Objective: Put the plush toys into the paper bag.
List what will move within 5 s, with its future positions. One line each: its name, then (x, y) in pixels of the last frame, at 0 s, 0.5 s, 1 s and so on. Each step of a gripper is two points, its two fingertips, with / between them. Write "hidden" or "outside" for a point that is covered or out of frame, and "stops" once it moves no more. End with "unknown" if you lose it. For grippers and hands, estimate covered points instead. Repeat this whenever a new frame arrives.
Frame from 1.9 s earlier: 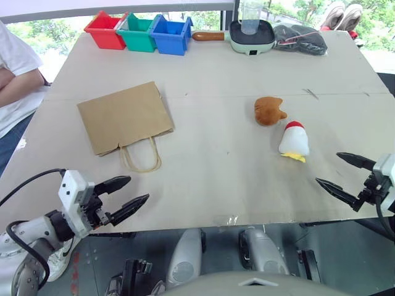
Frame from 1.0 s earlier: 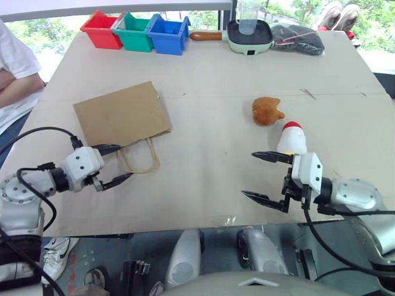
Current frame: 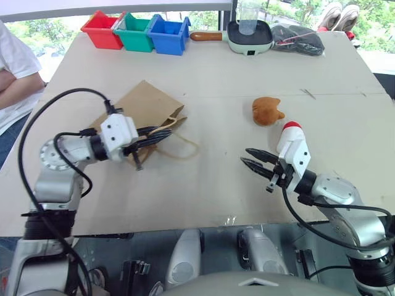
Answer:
brown paper bag: (139, 123) (192, 131) (194, 128) (189, 124) (183, 124) (186, 126) (184, 123) (184, 123) (183, 126) (192, 132) (186, 133)
white chicken plush toy: (293, 141) (293, 141) (293, 141) (293, 141) (293, 141) (293, 141) (291, 141) (278, 132) (228, 106) (209, 126) (195, 131)
left gripper: (167, 128)/(172, 132) (224, 128)/(229, 132) (225, 112)/(228, 115) (216, 85)/(219, 87) (189, 60)/(192, 62) (194, 78)/(197, 80) (196, 85)/(199, 87) (197, 77)/(200, 79) (205, 76)/(208, 78) (219, 85)/(222, 87) (197, 88)/(199, 90)
right gripper: (245, 150)/(240, 158) (210, 136)/(209, 139) (189, 135)/(187, 139) (182, 136)/(180, 141) (186, 142)/(185, 146) (217, 145)/(215, 149) (284, 137)/(275, 147) (283, 131)/(278, 136) (233, 107)/(230, 111) (211, 122)/(209, 129) (228, 115)/(216, 134)

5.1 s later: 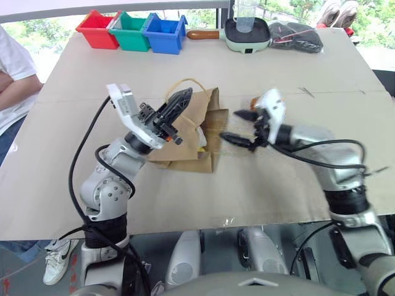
brown paper bag: (185, 133) (184, 131) (180, 136) (177, 141) (187, 139) (210, 131) (203, 131) stops
white chicken plush toy: (192, 132) (191, 131) (185, 134) (180, 138) (190, 137) (212, 132) hidden (208, 133) (208, 131) stops
brown bear plush toy: (267, 111) (260, 110) hidden hidden hidden (248, 103) (212, 112) (213, 113) (213, 107) (209, 113) (205, 115)
left gripper: (190, 88)/(193, 90) (188, 81)/(190, 83) (200, 82)/(202, 84) (212, 84)/(215, 85) (204, 86)/(206, 88) (186, 88)/(188, 90) (178, 101)/(181, 103) (173, 107)/(176, 109) (174, 108)/(176, 110) (175, 109)/(178, 111) (168, 102)/(170, 104)
right gripper: (233, 113)/(219, 135) (257, 107)/(248, 121) (225, 119)/(220, 130) (193, 130)/(192, 139) (210, 122)/(209, 132) (249, 104)/(248, 115) (217, 109)/(217, 122) (214, 105)/(216, 130) (213, 97)/(216, 125) (206, 104)/(210, 128) (207, 89)/(213, 110)

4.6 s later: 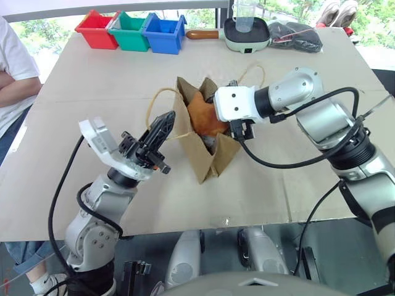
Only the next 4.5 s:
brown paper bag: (206, 131) (204, 129) (202, 127) (210, 112) (224, 120) (230, 123) (234, 121) (239, 118) (242, 119) (238, 128)
white chicken plush toy: (209, 134) (211, 130) (213, 127) (227, 110) (236, 123) (241, 128) (243, 127) hidden hidden hidden
brown bear plush toy: (208, 115) (204, 114) (200, 114) (201, 105) (213, 118) (219, 122) (222, 119) (224, 115) hidden (232, 117)
left gripper: (173, 111)/(175, 113) (166, 99)/(169, 102) (160, 88)/(163, 91) (142, 49)/(146, 53) (173, 68)/(178, 76) (187, 98)/(196, 115) (201, 127)/(214, 148) (211, 126)/(224, 141) (214, 127)/(217, 130) (203, 126)/(206, 128)
right gripper: (203, 102)/(212, 131) (208, 86)/(213, 105) (213, 69)/(214, 78) (231, 22)/(227, 28) (249, 77)/(239, 91) (257, 125)/(251, 138) (242, 146)/(240, 150) (230, 140)/(227, 144) (257, 145)/(252, 153) (318, 151)/(296, 182)

